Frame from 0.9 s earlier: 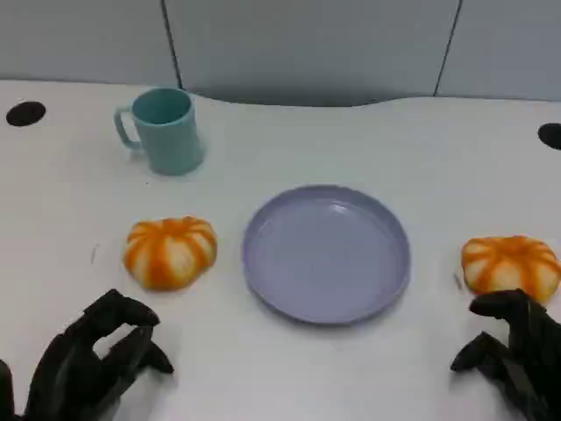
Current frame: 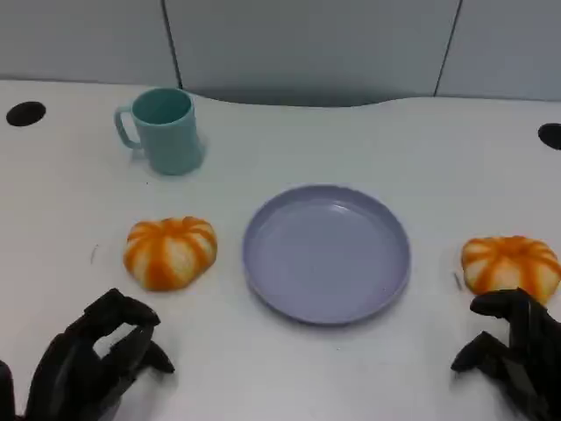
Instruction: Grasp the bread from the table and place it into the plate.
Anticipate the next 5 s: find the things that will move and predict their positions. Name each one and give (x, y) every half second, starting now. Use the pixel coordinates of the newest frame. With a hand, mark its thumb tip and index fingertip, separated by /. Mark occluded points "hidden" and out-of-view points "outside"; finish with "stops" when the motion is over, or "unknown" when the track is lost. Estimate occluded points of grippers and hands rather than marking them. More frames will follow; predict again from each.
orange striped ring bread: (170, 253) (170, 253) (170, 253) (170, 253) (172, 252) (175, 249) (180, 231) (222, 171) (269, 203) (315, 236) (332, 258)
left robot hand: (173, 370)/(159, 322) (175, 314)/(173, 267) (178, 300)/(203, 209) (174, 287)/(206, 200) (171, 282)/(203, 213) (173, 280)/(201, 222) (183, 262)/(197, 209) (230, 205)/(233, 143) (264, 233)/(290, 168) (299, 260)/(347, 193) (319, 261)/(389, 186)
right robot hand: (452, 367)/(472, 307) (447, 367)/(465, 306) (436, 364)/(455, 304) (431, 364)/(450, 304) (430, 363)/(450, 303) (431, 361)/(452, 302) (432, 362)/(452, 303) (429, 364)/(450, 304) (425, 366)/(445, 306) (420, 369)/(440, 308) (417, 369)/(437, 309)

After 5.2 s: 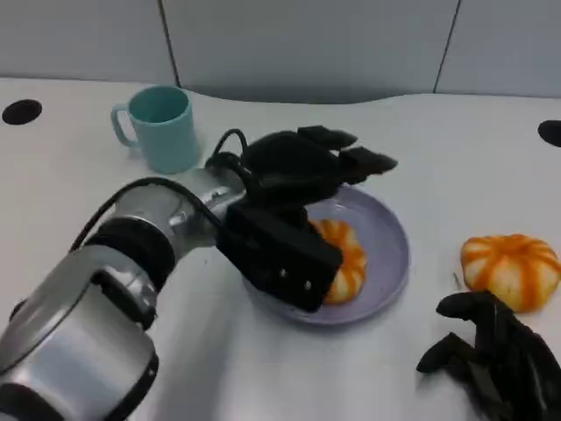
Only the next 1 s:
left robot hand: (317, 246)/(396, 163) (294, 220)/(326, 101) (189, 300)/(174, 240)
right robot hand: (417, 368)/(437, 309) (420, 364)/(440, 304) (431, 362)/(451, 303)

